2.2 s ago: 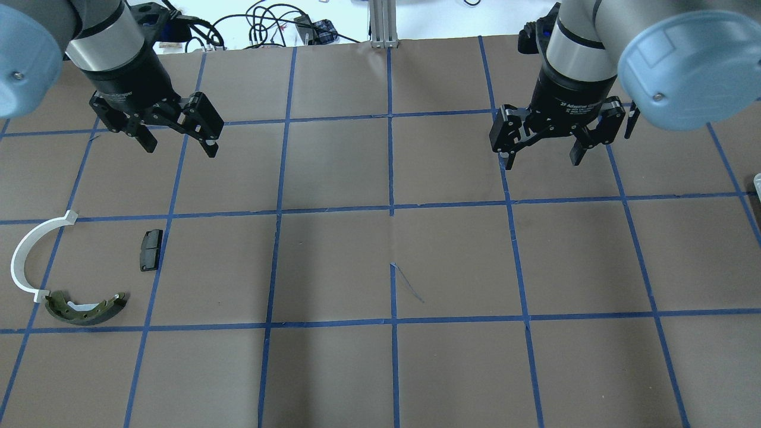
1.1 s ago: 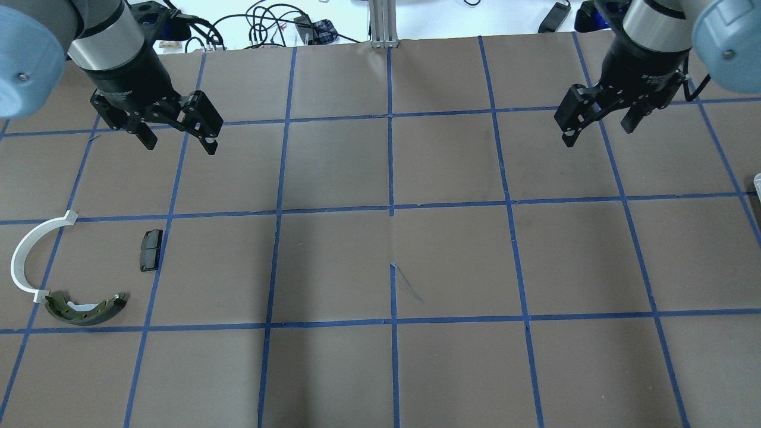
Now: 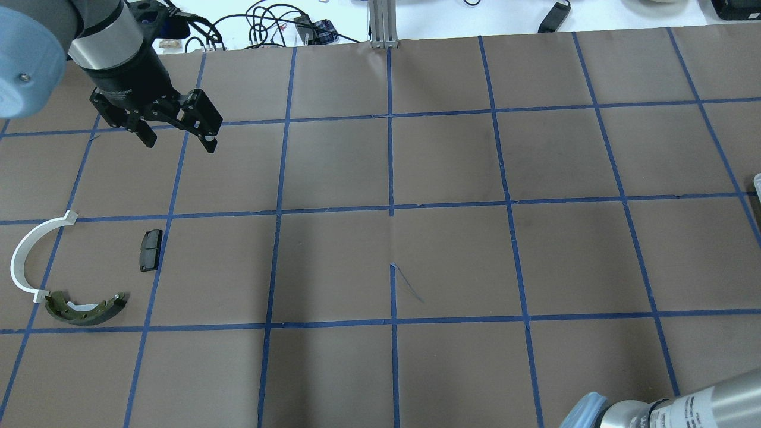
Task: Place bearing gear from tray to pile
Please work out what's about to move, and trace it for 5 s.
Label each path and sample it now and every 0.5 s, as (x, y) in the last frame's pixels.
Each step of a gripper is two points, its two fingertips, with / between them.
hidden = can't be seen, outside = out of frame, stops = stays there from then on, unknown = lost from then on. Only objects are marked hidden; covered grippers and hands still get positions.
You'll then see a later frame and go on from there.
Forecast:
robot's left gripper: (157, 144)/(212, 148) (158, 144)/(213, 148) (158, 145)/(213, 150) (159, 144)/(213, 148) (158, 142)/(213, 146) (156, 139)/(211, 143) (148, 137)/(206, 142) (174, 141)/(228, 142) (170, 147)/(224, 149) (158, 163)/(213, 167) (156, 163)/(211, 168)
robot's right gripper: outside outside outside outside outside outside outside outside outside (725, 162)/(734, 156) (569, 181)/(580, 177)

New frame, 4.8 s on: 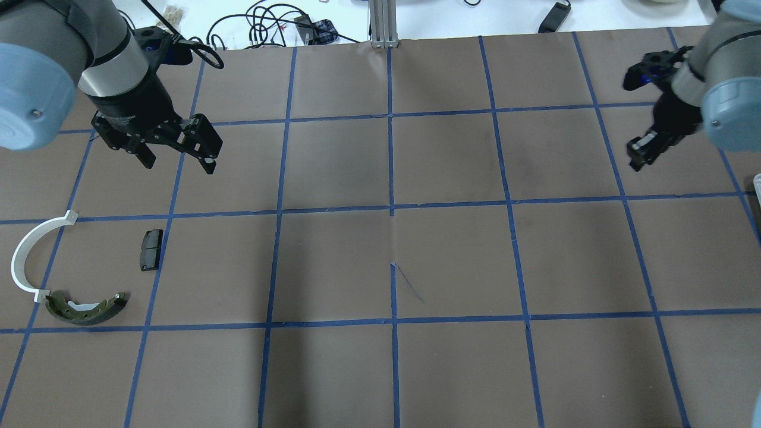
small black bearing gear: (637, 165) hidden hidden (378, 260) (378, 260) (378, 260) (378, 260) (378, 260) (378, 260) (378, 260) (373, 253)
robot's left gripper: (156, 165)/(211, 170) (159, 160)/(213, 165) (163, 161)/(216, 166) (164, 162)/(217, 166) (182, 170)/(235, 173) (262, 203)/(311, 206) (315, 221)/(360, 224) (342, 240)/(385, 244) (351, 251)/(390, 256) (357, 257)/(387, 261) (367, 257)/(379, 259)
robot's right gripper: (639, 166)/(649, 160) (484, 211)/(496, 209) (399, 249)/(410, 249) (373, 252)/(394, 252) (446, 202)/(489, 195) (587, 180)/(629, 162) (718, 190)/(754, 165) outside outside outside outside

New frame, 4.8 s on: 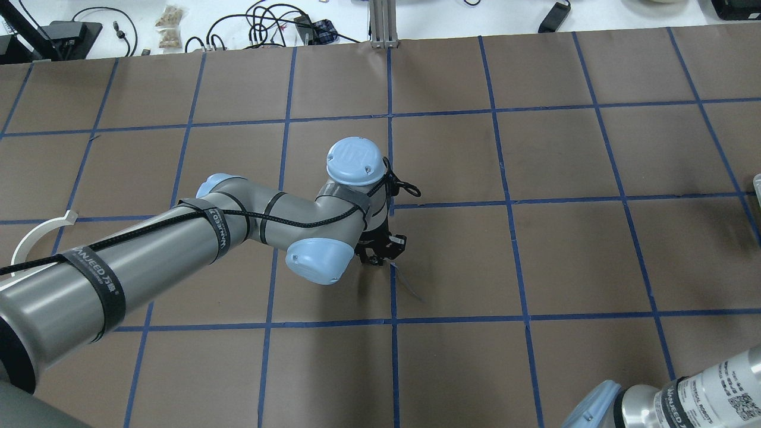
small black bearing gear: (378, 260) (367, 244) (310, 216) (196, 183) (139, 193) (109, 228) (111, 246) (116, 254) stops
small black bearing gear: hidden hidden hidden hidden hidden (667, 179) (549, 199) hidden hidden (361, 246) (361, 246)
robot's left gripper: (360, 258)/(386, 262) (364, 244)/(375, 245) (288, 194)/(299, 195) (188, 182)/(200, 182) (120, 200)/(131, 200) (105, 235)/(116, 235) (110, 253)/(120, 252) (105, 247)/(130, 246) (97, 196)/(140, 194) (173, 163)/(218, 157) (238, 167)/(284, 162)
robot's right gripper: outside outside outside outside outside (641, 177)/(651, 171) (505, 208)/(517, 204) (422, 242)/(434, 241) (369, 242)/(381, 243) (363, 220)/(387, 223) (422, 172)/(471, 170)

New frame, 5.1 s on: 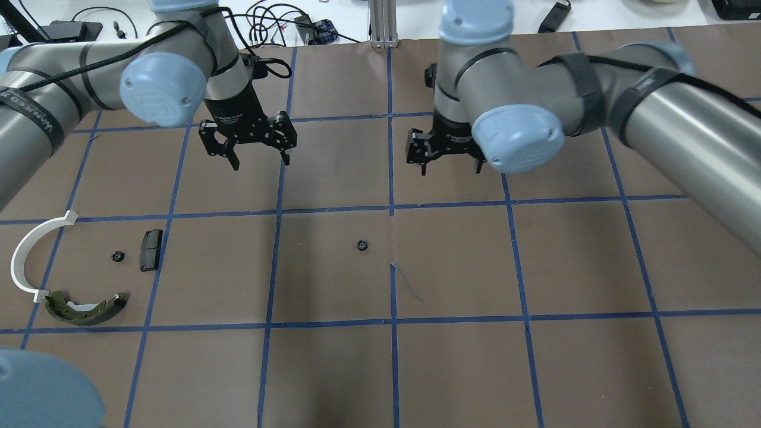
small black bearing gear: (361, 246) (361, 246) (361, 246) (361, 246) (361, 246) (360, 243) (315, 209) (207, 193) (122, 212) (89, 234) (96, 244)
robot's left gripper: (245, 168)/(290, 164) (316, 182)/(361, 179) (344, 223)/(387, 221) (342, 242)/(383, 241) (348, 244)/(378, 243) (357, 245)/(368, 244) (321, 211)/(332, 210) (197, 183)/(208, 182) (111, 214)/(121, 213) (86, 235)/(96, 234) (94, 245)/(103, 244)
robot's right gripper: (432, 168)/(482, 166) (507, 146)/(566, 142) (521, 125)/(586, 122) (519, 144)/(584, 138) (519, 149)/(583, 142) (518, 154)/(582, 146) (518, 164)/(581, 155) stops

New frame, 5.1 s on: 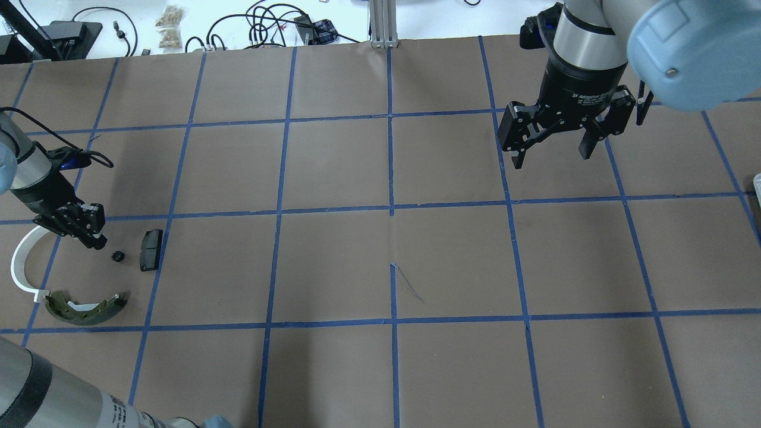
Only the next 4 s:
robot's left gripper: (94, 246)/(104, 245) (96, 252)/(106, 251) (100, 255)/(109, 253) (87, 249)/(113, 247) (78, 205)/(119, 202) (144, 136)/(191, 137) (197, 129)/(249, 131) (194, 156)/(247, 160) (186, 159)/(240, 162)
robot's right gripper: (518, 163)/(581, 155) (518, 164)/(581, 155) (518, 164)/(580, 155) (519, 165)/(581, 155) (525, 159)/(587, 148) (527, 159)/(589, 147) (528, 159)/(589, 147) (524, 142)/(585, 130) (515, 137)/(575, 128)

